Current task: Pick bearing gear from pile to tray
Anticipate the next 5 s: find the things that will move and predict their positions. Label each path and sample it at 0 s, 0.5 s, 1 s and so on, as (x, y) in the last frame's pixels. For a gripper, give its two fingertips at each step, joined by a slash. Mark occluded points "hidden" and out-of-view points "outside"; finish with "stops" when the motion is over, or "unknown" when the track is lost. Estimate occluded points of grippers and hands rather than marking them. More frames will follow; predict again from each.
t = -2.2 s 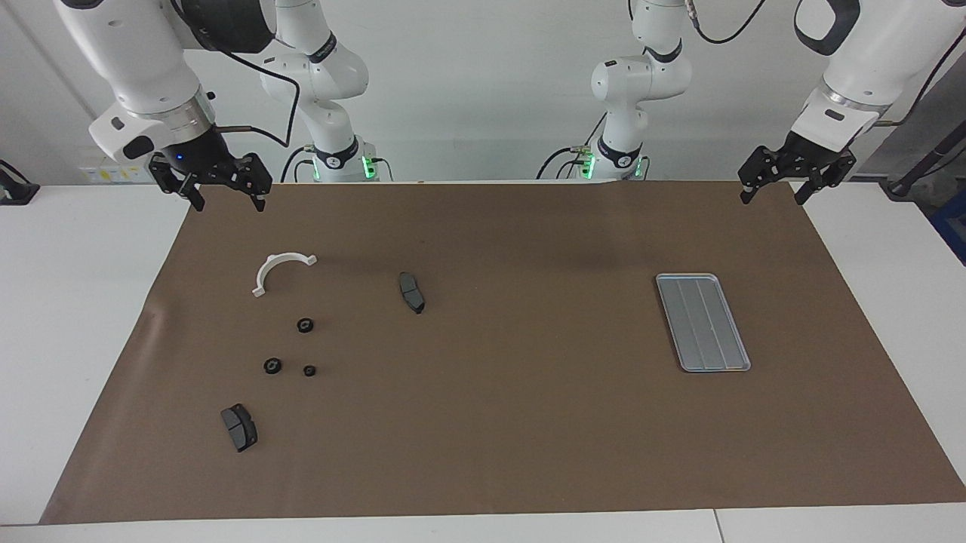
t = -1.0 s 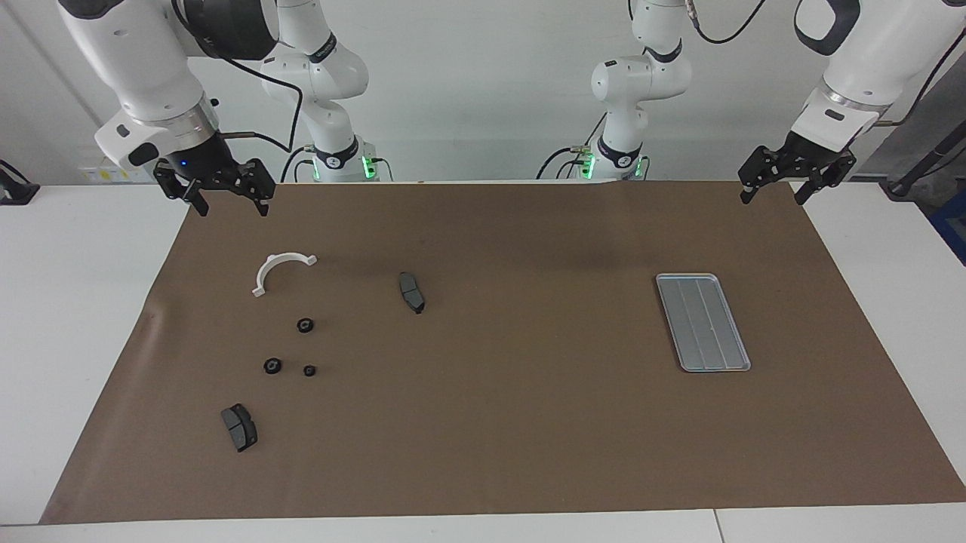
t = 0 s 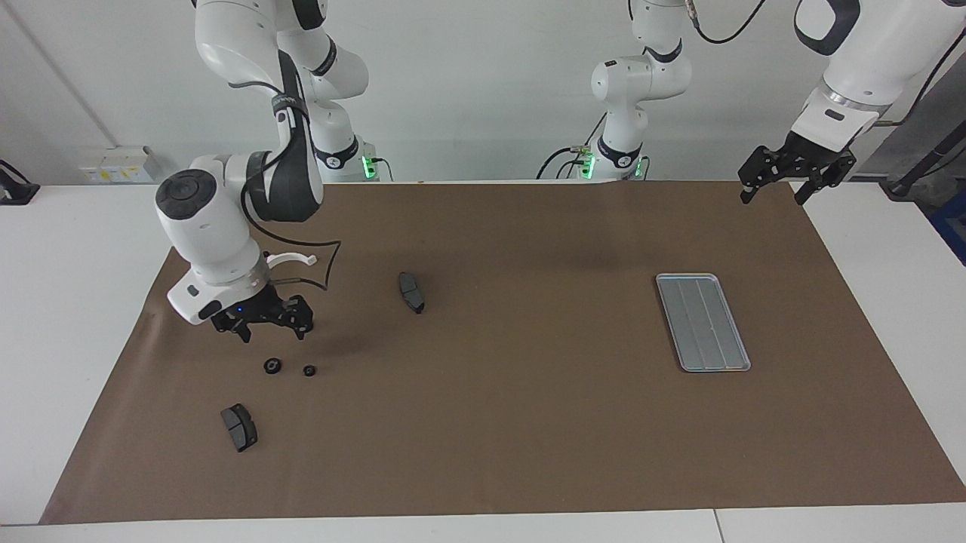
small black bearing gear: (309, 371) (309, 371) (309, 371) (309, 371) (309, 371) (309, 371) (309, 371) (309, 371) (312, 369) (319, 366) (405, 349)
robot's right gripper: (248, 337)/(298, 335) (273, 357)/(319, 353) (278, 369)/(322, 365) (287, 372)/(321, 369) (292, 375)/(320, 373) (295, 375)/(321, 373) (295, 375)/(322, 372) (296, 374)/(321, 372) (303, 374)/(314, 373) (311, 369)/(322, 368) (397, 351)/(409, 350)

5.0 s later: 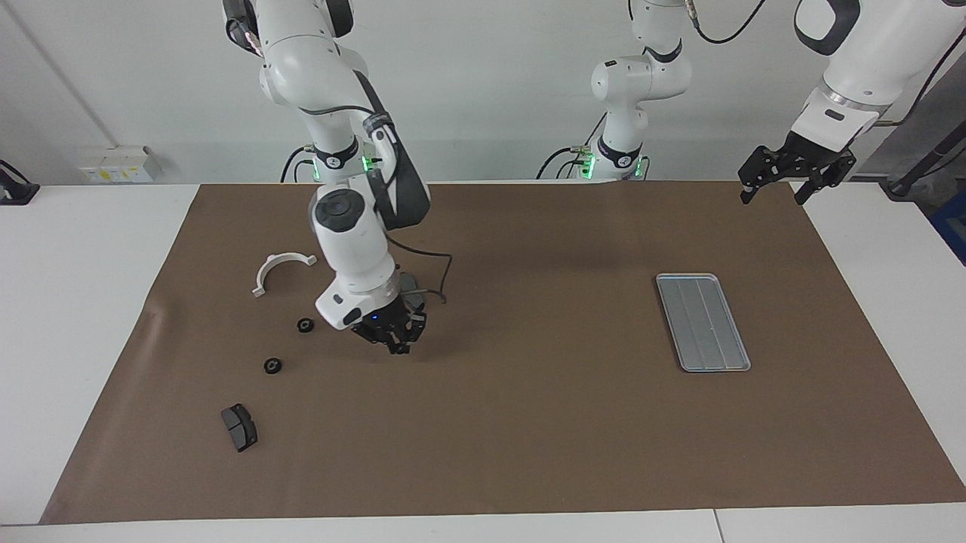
small black bearing gear: (400, 350) (466, 329) (524, 311) stops
robot's left gripper: (751, 197)/(801, 197) (751, 197)/(801, 197) (751, 197)/(801, 197) (751, 197)/(801, 197) (751, 197)/(801, 197) (751, 197)/(801, 197) (751, 197)/(801, 197) (739, 198)/(791, 199) (734, 198)/(786, 200) (725, 196)/(777, 199) (719, 194)/(772, 198)
robot's right gripper: (392, 352)/(403, 351) (483, 328)/(494, 328) (520, 314)/(530, 314) (515, 313)/(537, 312) (479, 321)/(520, 323) (375, 329)/(421, 333) (287, 339)/(333, 334) (285, 327)/(328, 320) (276, 326)/(319, 318) (281, 328)/(318, 320) (284, 328)/(317, 322)

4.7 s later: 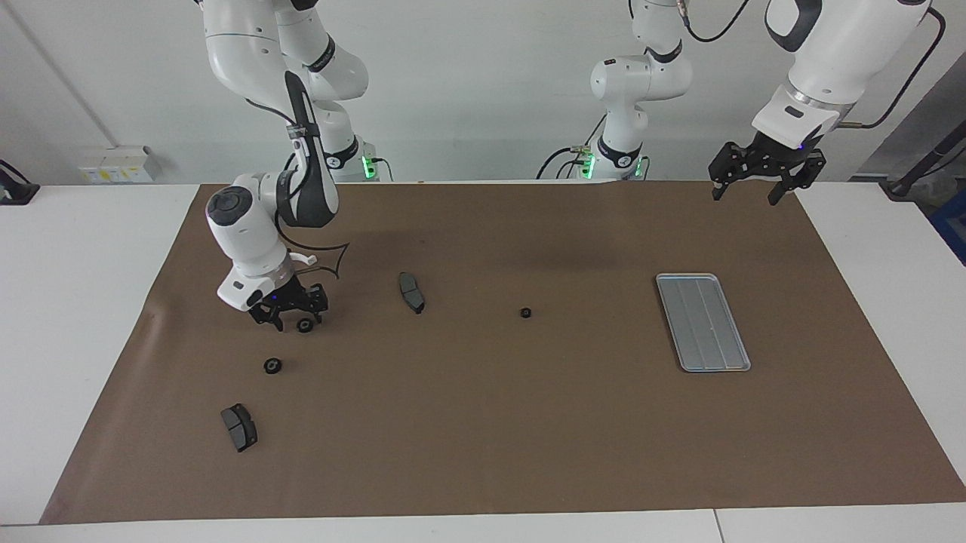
black bearing gear: (305, 324) (305, 324) (305, 324) (305, 324) (304, 324) (303, 323) (302, 322) (307, 307) stops
robot's left gripper: (722, 195)/(774, 198) (716, 197)/(769, 200) (640, 212)/(690, 212) (566, 246)/(615, 243) (525, 280)/(571, 274) (510, 309)/(552, 302) (508, 313)/(547, 305) (505, 316)/(542, 309) (509, 317)/(538, 312) (515, 316)/(534, 313) (519, 315)/(530, 314)
robot's right gripper: (282, 329)/(318, 321) (285, 329)/(317, 322) (286, 330)/(315, 325) (287, 331)/(316, 325) (290, 330)/(314, 325) (295, 330)/(310, 327) (294, 327)/(311, 323) (299, 311)/(316, 309) stops

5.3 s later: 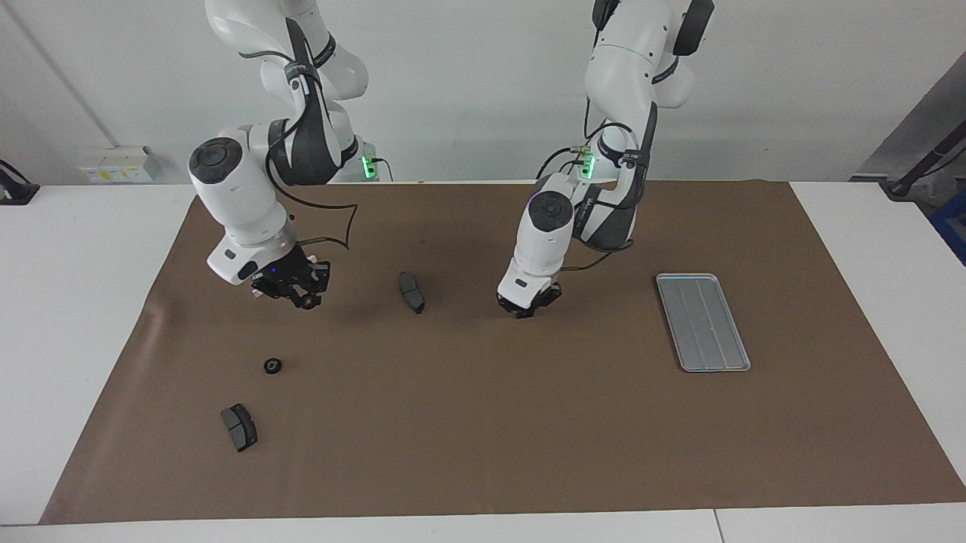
small black bearing gear: (525, 312) (572, 314) (675, 299) (696, 305) (685, 305) stops
black bearing gear: (308, 300) (348, 297) (467, 293) (495, 299) (505, 310) stops
robot's left gripper: (520, 315)/(530, 314) (570, 316)/(580, 314) (670, 302)/(681, 303) (693, 307)/(704, 309) (687, 302)/(697, 304) (680, 300)/(705, 304) (653, 305)/(676, 307) (586, 301)/(608, 299) (519, 301)/(547, 297) (504, 315)/(532, 312) (500, 317)/(527, 313)
robot's right gripper: (300, 304)/(317, 302) (348, 300)/(365, 299) (459, 296)/(474, 297) (493, 307)/(508, 308) (500, 310)/(516, 311) (486, 308)/(526, 311) (387, 337)/(432, 341) (297, 352)/(345, 348) (247, 356)/(295, 344) (247, 372)/(293, 359) (243, 373)/(288, 360)

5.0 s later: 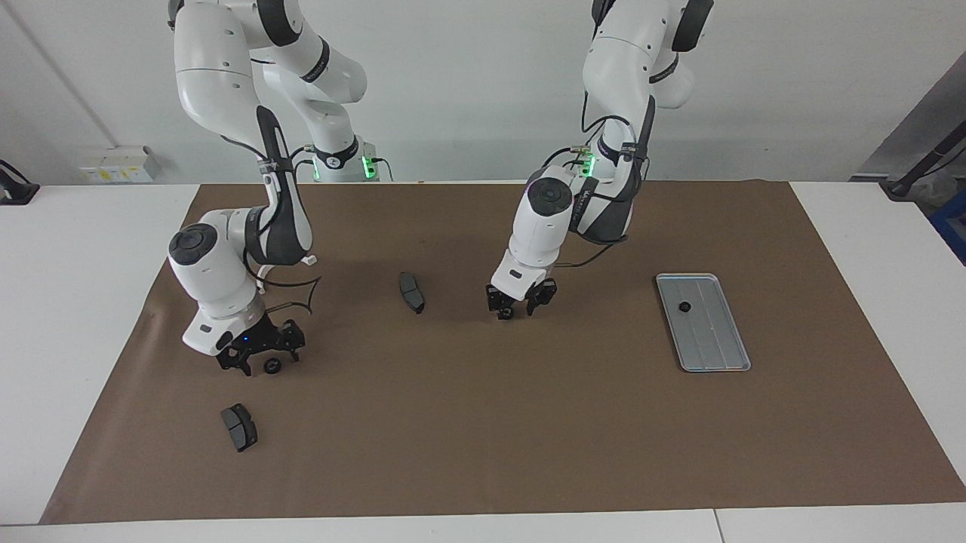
black bearing gear: (506, 312) (506, 312) (506, 312) (506, 312) (522, 313) (602, 323) (683, 318) (711, 315) stops
black bearing gear: (272, 365) (272, 365) (272, 365) (272, 365) (272, 365) (276, 363) (309, 349) (369, 330) (451, 311) (502, 305) (504, 307)
robot's left gripper: (500, 317)/(527, 313) (497, 316)/(522, 313) (496, 314)/(518, 312) (500, 314)/(514, 312) (517, 313)/(531, 310) (593, 325)/(608, 324) (695, 318)/(711, 321) (706, 312)/(721, 316) (703, 306)/(732, 314) (681, 311)/(715, 318) (626, 314)/(659, 314)
robot's right gripper: (244, 373)/(288, 360) (245, 373)/(287, 361) (250, 374)/(285, 364) (254, 374)/(282, 365) (261, 373)/(277, 368) (266, 372)/(283, 367) (308, 349)/(326, 346) (415, 320)/(432, 320) (491, 303)/(506, 304) (496, 311)/(511, 313) (488, 312)/(517, 315)

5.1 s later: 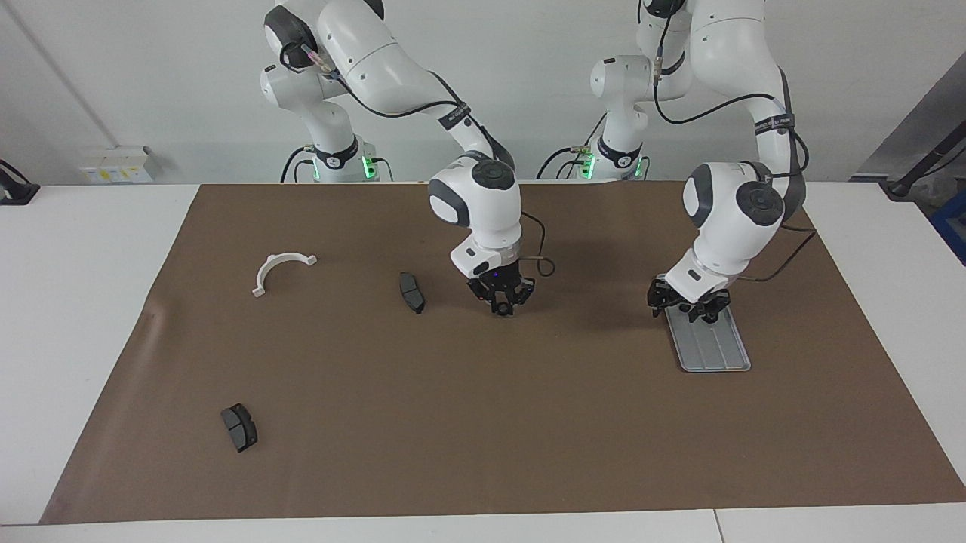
black bearing gear: (504, 308) (504, 311) (504, 311) (504, 311) (504, 311) (504, 311) (504, 311) (504, 311) (562, 327) (631, 325) (667, 323)
robot's left gripper: (620, 314)/(653, 314) (558, 306)/(588, 302) (505, 311)/(534, 307) (502, 318)/(530, 314) (501, 318)/(526, 315) (497, 316)/(522, 313) (496, 314)/(516, 312) (500, 316)/(515, 314) (552, 332)/(567, 330) (654, 326)/(670, 327) (681, 326)/(696, 327)
robot's right gripper: (484, 313)/(516, 317) (397, 329)/(443, 336) (339, 324)/(387, 332) (312, 303)/(362, 311) (254, 259)/(307, 267) (194, 209)/(249, 216) (186, 189)/(241, 194) (191, 198)/(246, 202) stops

